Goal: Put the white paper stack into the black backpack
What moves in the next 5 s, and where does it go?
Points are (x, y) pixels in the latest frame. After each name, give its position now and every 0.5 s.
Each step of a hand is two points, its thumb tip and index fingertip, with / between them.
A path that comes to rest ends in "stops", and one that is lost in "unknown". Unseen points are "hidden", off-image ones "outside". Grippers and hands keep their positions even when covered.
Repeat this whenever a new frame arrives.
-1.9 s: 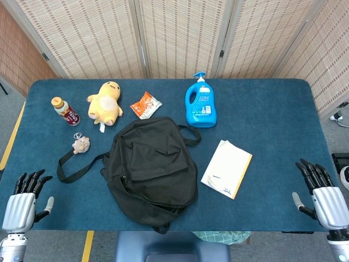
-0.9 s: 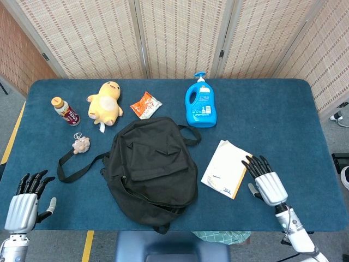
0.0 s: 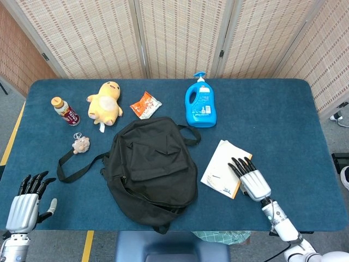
white paper stack: (227, 169) (223, 166) (219, 160) (217, 158) (218, 158) (222, 160) (231, 156) (239, 147) (236, 150) (232, 154) (234, 155)
left robot hand: (55, 199)/(56, 179) (54, 200)/(55, 180) (54, 200)/(55, 180) (53, 200)/(54, 180) (53, 200)/(54, 180) (54, 200)/(55, 179) (62, 193)/(65, 173) (95, 190)/(102, 171) (123, 196)/(133, 177) (142, 203)/(154, 184) (148, 204)/(162, 186)
right robot hand: (239, 183)/(228, 163) (233, 180)/(223, 159) (225, 174)/(214, 151) (222, 173)/(212, 153) (222, 173)/(217, 164) (226, 174)/(225, 170) (239, 173)/(238, 166) (252, 168)/(249, 160) (250, 171)/(246, 162) (247, 174)/(242, 164) (249, 174)/(243, 164)

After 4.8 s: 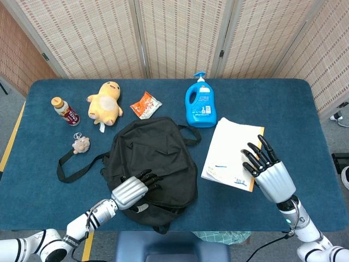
white paper stack: (233, 154) (234, 156) (234, 156) (234, 157) (234, 160) (221, 177) (198, 200) (174, 201) (161, 189) (154, 179) (156, 171)
left robot hand: (148, 205)/(161, 187) (149, 202)/(163, 184) (149, 198)/(158, 181) (149, 195)/(155, 179) (145, 185)/(149, 172) (135, 153)/(135, 142) (129, 136)/(130, 125) (128, 133)/(128, 121) (126, 133)/(127, 121) stops
right robot hand: (249, 174)/(243, 164) (249, 174)/(243, 164) (249, 175)/(244, 165) (250, 175)/(244, 165) (250, 180)/(245, 169) (240, 196)/(235, 188) (216, 211)/(211, 206) (189, 207)/(183, 202) (172, 195)/(167, 191) (162, 186)/(156, 181) (161, 181)/(155, 173)

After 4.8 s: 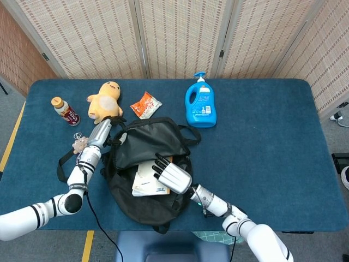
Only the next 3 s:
left robot hand: (125, 134)/(126, 120) (123, 134)/(124, 120) (122, 137)/(123, 123) (118, 154)/(120, 133) (107, 164)/(108, 140) (68, 165)/(65, 145) (51, 181)/(46, 159)
right robot hand: (160, 181)/(154, 175) (162, 181)/(155, 169) (171, 184)/(160, 169) (210, 182)/(199, 161) (244, 180)/(235, 153) (266, 182)/(266, 148) (288, 189)/(298, 153)

